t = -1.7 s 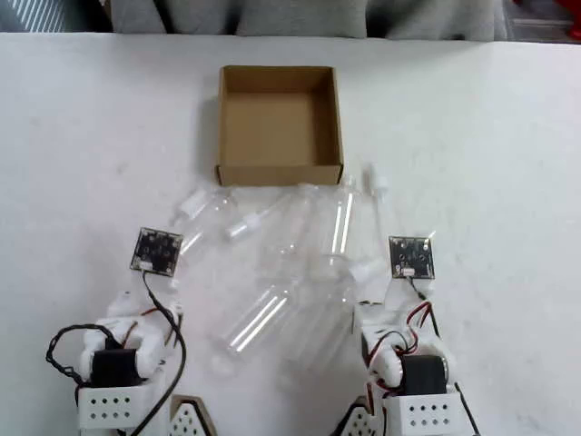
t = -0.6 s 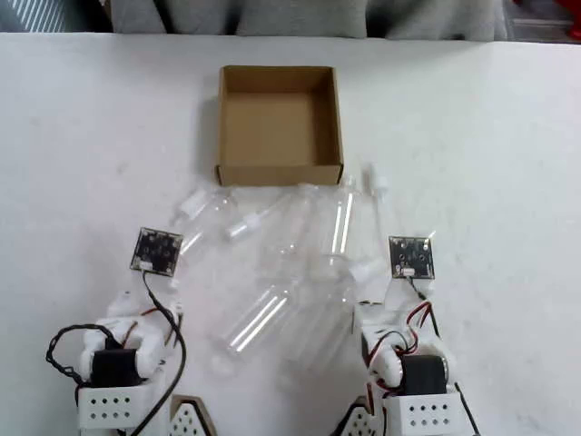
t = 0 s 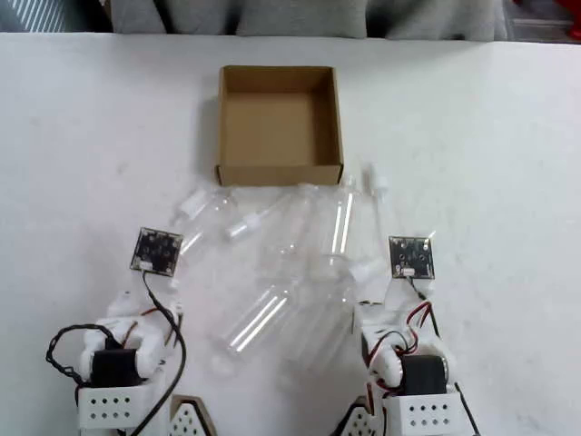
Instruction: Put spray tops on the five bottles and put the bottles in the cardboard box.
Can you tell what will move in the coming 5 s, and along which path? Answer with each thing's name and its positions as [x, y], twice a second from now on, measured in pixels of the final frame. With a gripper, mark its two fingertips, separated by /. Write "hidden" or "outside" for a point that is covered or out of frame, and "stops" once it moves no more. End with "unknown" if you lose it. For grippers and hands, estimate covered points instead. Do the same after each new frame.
clear plastic bottle: [198, 227] [198, 227] [198, 227] [198, 227] [198, 227] [198, 227] [198, 227] [199, 221] [202, 220] [194, 201] [142, 205]
left gripper: [150, 292]/[157, 293] [150, 292]/[157, 293] [144, 287]/[152, 288] [130, 272]/[138, 274] [140, 249]/[154, 254] [167, 221]/[191, 232] [190, 196]/[223, 213] [189, 203]/[233, 225] [189, 211]/[230, 234] [180, 196]/[220, 210] [126, 198]/[169, 200]

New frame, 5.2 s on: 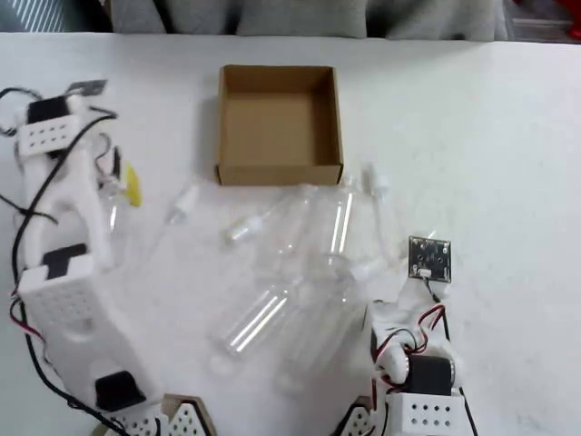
clear plastic bottle: [111, 216] [67, 241] [72, 244] [74, 246] [74, 246] [74, 246] [74, 246] [74, 246] [75, 245] [92, 256] [91, 263]
left gripper: [93, 207]/[138, 206] [49, 235]/[94, 224] [35, 244]/[86, 232] [23, 251]/[78, 237] [27, 253]/[84, 236] [41, 245]/[96, 229] [54, 243]/[107, 228] [56, 243]/[110, 229] [57, 240]/[106, 228] [71, 250]/[119, 242] [67, 260]/[111, 245]
right gripper: [397, 304]/[404, 305] [397, 304]/[404, 305] [397, 304]/[404, 305] [397, 304]/[404, 305] [397, 304]/[404, 305] [397, 304]/[404, 305] [397, 304]/[404, 305] [397, 304]/[404, 305] [397, 304]/[404, 305] [399, 263]/[407, 264] [350, 222]/[357, 222]

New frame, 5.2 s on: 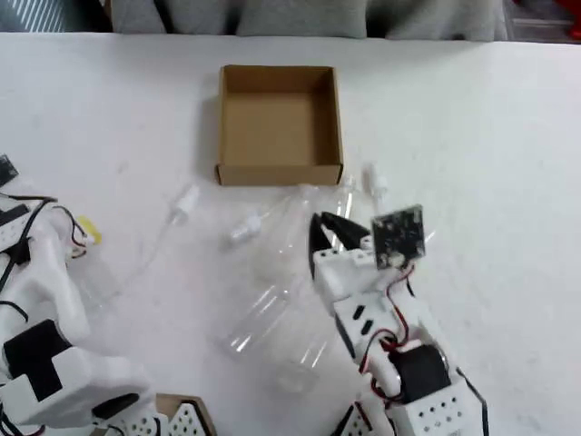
clear plastic bottle: [83, 262] [79, 257] [77, 255] [79, 255] [80, 255] [80, 255] [87, 250] [151, 197] [213, 191] [260, 227] [267, 237]
white spray top: [177, 213] [177, 213] [177, 213] [177, 213] [178, 213] [181, 213] hidden [463, 166] [443, 128] [410, 64] [328, 36]
left gripper: [59, 262]/[100, 241] [54, 255]/[92, 233] [52, 253]/[89, 230] [54, 253]/[93, 228] [54, 253]/[93, 228] [54, 253]/[93, 228] [61, 246]/[102, 222] [128, 179]/[183, 168] [195, 161]/[253, 163] [249, 190]/[299, 204] [261, 198]/[307, 216]
right gripper: [315, 213]/[323, 213] [245, 218]/[254, 216] [187, 202]/[207, 205] [182, 202]/[202, 208] [180, 199]/[198, 205] [189, 193]/[201, 196] [246, 165]/[259, 164] [391, 161]/[411, 160] [433, 120]/[458, 119] [396, 48]/[427, 46] [314, 17]/[347, 11]

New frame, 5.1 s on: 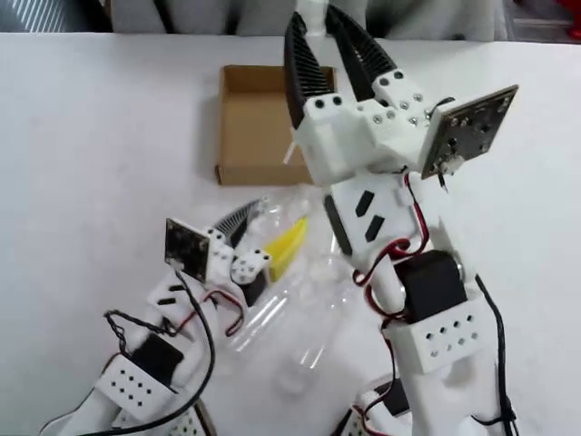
white spray top: [310, 32] [287, 51] [278, 87] [278, 90] [278, 86] [274, 105] [280, 142] [278, 162] [276, 183] [275, 191] [275, 191]
right gripper: [296, 13]/[329, 5] [273, 30]/[302, 23] [264, 71]/[292, 62] [263, 74]/[291, 65] [262, 71]/[291, 62] [259, 92]/[285, 83] [269, 132]/[292, 125] [267, 156]/[290, 149] [265, 181]/[288, 173] [264, 191]/[287, 183] [264, 191]/[288, 183]

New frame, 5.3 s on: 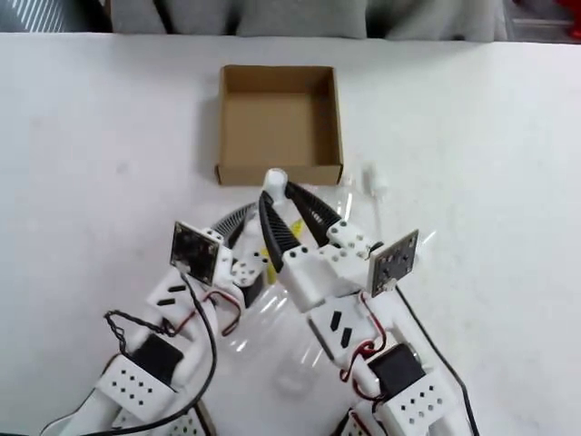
clear plastic bottle: [260, 240] [260, 240] [260, 240] [258, 239] [257, 239] [257, 239] [239, 203] [218, 158] [196, 113] [201, 98] [213, 91]
white spray top: [275, 192] [275, 192] [275, 187] [278, 184] [272, 186] [267, 187] [242, 146] [213, 96] [183, 45] [189, 34] [203, 33]
left gripper: [258, 202]/[302, 219] [258, 202]/[304, 218] [258, 201]/[303, 218] [257, 201]/[301, 219] [256, 201]/[300, 220] [254, 201]/[299, 221] [231, 162]/[281, 176] [201, 114]/[259, 120] [172, 65]/[237, 65] [178, 53]/[238, 52] [193, 50]/[245, 50]
right gripper: [264, 192]/[288, 183] [265, 192]/[300, 173] [270, 187]/[307, 168] [292, 175]/[304, 169] [290, 159]/[300, 155] [287, 143]/[296, 142] [322, 157]/[329, 157] [365, 179]/[372, 180] [408, 201]/[415, 203] [417, 205]/[424, 208] [417, 205]/[424, 208]

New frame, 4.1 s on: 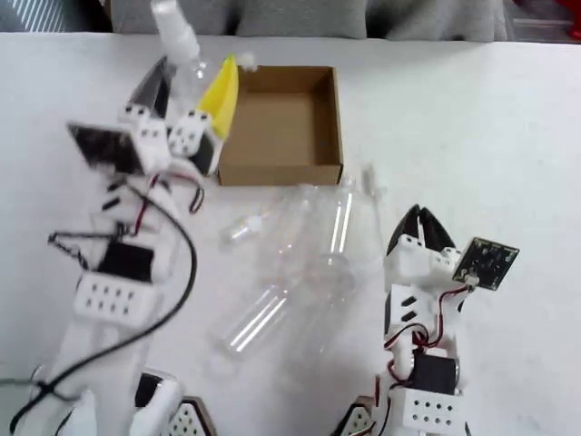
clear plastic bottle: [192, 104] [203, 97] [215, 89] [227, 82] [229, 81] [232, 80] [233, 79] [232, 81] stops
white spray top: [177, 35] [192, 34] [206, 33] [221, 33] [226, 35] [232, 37] [236, 39] [229, 41] [222, 42] [218, 42] [222, 41]
left gripper: [166, 55]/[232, 54] [181, 52]/[239, 51] [196, 49]/[246, 49] [211, 46]/[253, 47] [215, 44]/[256, 47] [220, 42]/[259, 47] [223, 42]/[261, 47] [219, 46]/[257, 49] [215, 50]/[253, 50] stops

